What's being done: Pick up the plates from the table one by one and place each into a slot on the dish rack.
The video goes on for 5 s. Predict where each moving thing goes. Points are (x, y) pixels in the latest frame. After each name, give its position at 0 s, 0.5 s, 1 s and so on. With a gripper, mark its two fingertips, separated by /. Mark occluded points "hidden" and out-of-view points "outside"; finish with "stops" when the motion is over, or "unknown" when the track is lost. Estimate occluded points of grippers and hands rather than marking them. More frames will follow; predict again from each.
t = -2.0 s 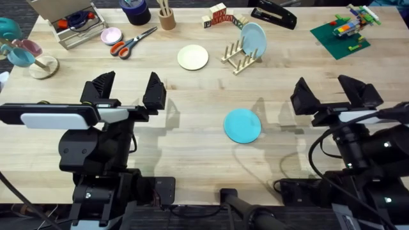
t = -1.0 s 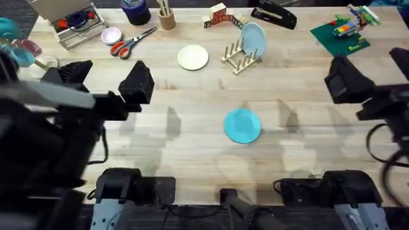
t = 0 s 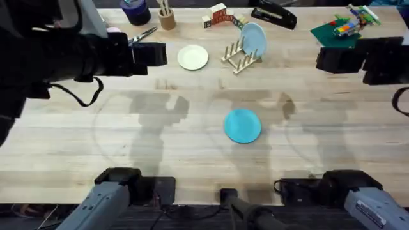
turquoise plate: (242, 126) (242, 126) (242, 126) (242, 126) (242, 126) (242, 126) (242, 124) (243, 117) (244, 117) stops
robot's left gripper: (119, 54)/(156, 53) (178, 76)/(178, 76) (201, 89)/(201, 89) (225, 101)/(226, 101) (236, 113)/(236, 113) (234, 118)/(234, 118) (234, 120)/(234, 120) (233, 122)/(233, 122) (234, 121)/(234, 121) stops
robot's right gripper: (324, 57)/(367, 56) (323, 56)/(366, 55) (323, 55)/(366, 54) (323, 55)/(366, 54) (323, 55)/(366, 54) (323, 55)/(366, 54) (323, 55)/(366, 54) (323, 55)/(366, 54) (323, 55)/(366, 54) (309, 70)/(347, 69) (280, 83)/(306, 85)

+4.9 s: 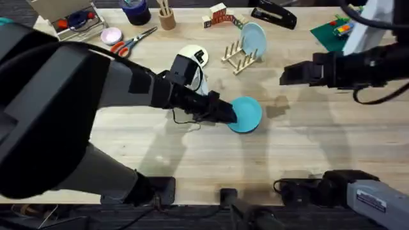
turquoise plate: (244, 114) (244, 113) (244, 113) (244, 113) (244, 113) (243, 112) (250, 98) (274, 59) (288, 28) (288, 16) (280, 15)
robot's left gripper: (234, 119)/(234, 119) (234, 118)/(234, 118) (234, 118)/(234, 118) (234, 118)/(234, 118) (234, 118)/(234, 118) (233, 117)/(233, 117) (214, 105)/(214, 105) (180, 80)/(180, 80) (155, 58)/(193, 69) stops
robot's right gripper: (284, 82)/(311, 83) (273, 87)/(296, 89) (258, 102)/(278, 102) (243, 108)/(260, 106) (245, 109)/(251, 109) (247, 108)/(247, 108) (255, 94)/(255, 94) (280, 54)/(280, 54) (295, 26)/(295, 26) (293, 4)/(293, 4) (275, 8)/(275, 8)

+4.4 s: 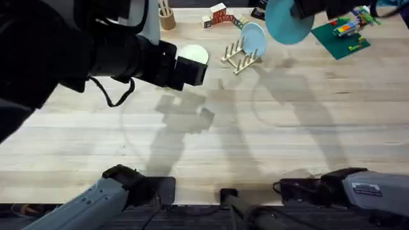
turquoise plate: (289, 17) (281, 15) (273, 14) (265, 15) (257, 27) (253, 32) (251, 39) (251, 41) stops
robot's left gripper: (155, 58)/(193, 69) (155, 58)/(192, 69) (155, 58)/(193, 69) (155, 58)/(193, 69) (155, 58)/(193, 69) (155, 58)/(193, 69) (155, 58)/(193, 69) (155, 58)/(193, 69) (155, 58)/(192, 69) (155, 58)/(192, 69) (144, 56)/(181, 63)
robot's right gripper: (295, 10)/(295, 10) (277, 6)/(277, 6) (271, 7)/(271, 7) (270, 7)/(270, 7) (260, 20)/(260, 20) (256, 26)/(256, 26) (253, 33)/(253, 33) (251, 34)/(254, 32) (255, 25)/(260, 21) (273, 12)/outside (278, 42)/(311, 29)

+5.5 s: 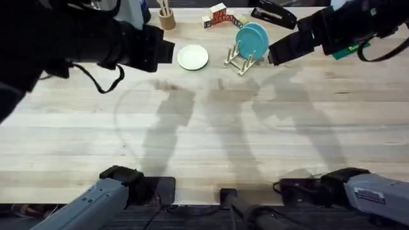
robot's left gripper: (166, 50)/(166, 50) (174, 23)/(174, 23) (183, 30)/(183, 30) (180, 44)/(180, 44) (183, 51)/(183, 51) (184, 50)/(184, 50) (186, 53)/(186, 53) stops
robot's right gripper: (273, 59)/(304, 47) (273, 60)/(304, 48) (273, 60)/(304, 49) (273, 60)/(304, 49) (272, 60)/(304, 49) (272, 60)/(304, 49) (272, 60)/(304, 49) (273, 61)/(304, 50) (273, 61)/(304, 50) (269, 60)/(299, 49) (241, 37)/(269, 32)

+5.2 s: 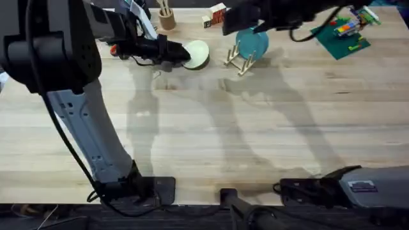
cream plate: (195, 54) (195, 54) (195, 54) (195, 54) (195, 53) (194, 53) (193, 52) (192, 52) (191, 50) (194, 38) (224, 45)
robot's left gripper: (189, 55)/(189, 55) (189, 55)/(189, 55) (189, 55)/(189, 55) (189, 55)/(189, 55) (189, 55)/(189, 55) (189, 55)/(189, 55) (188, 55)/(188, 55) (188, 54)/(188, 54) (186, 53)/(186, 53) (176, 36)/(176, 36) (169, 29)/(169, 29)
robot's right gripper: (227, 31)/(254, 30) (204, 41)/(231, 44) (197, 38)/(223, 49) (195, 39)/(220, 50) (191, 44)/(216, 54) (188, 47)/(209, 56) (202, 49)/(204, 50) (203, 48)/(203, 48) (200, 45)/(200, 46) (205, 30)/(205, 30) (233, 35)/(233, 35)

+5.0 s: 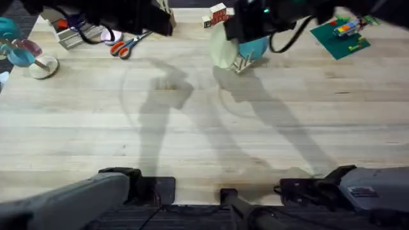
cream plate: (224, 45) (250, 22) (270, 8) (275, 0) (275, 0) (272, 1) (265, 4) (259, 11) (252, 21) (250, 29) (249, 34)
robot's left gripper: (169, 29)/(169, 29) (158, 44)/(192, 60) (154, 45)/(189, 60) stops
robot's right gripper: (233, 35)/(233, 35) (259, 7)/(259, 7) outside outside outside outside outside outside (257, 10)/(257, 10) (255, 15)/(255, 15) (254, 21)/(254, 21)

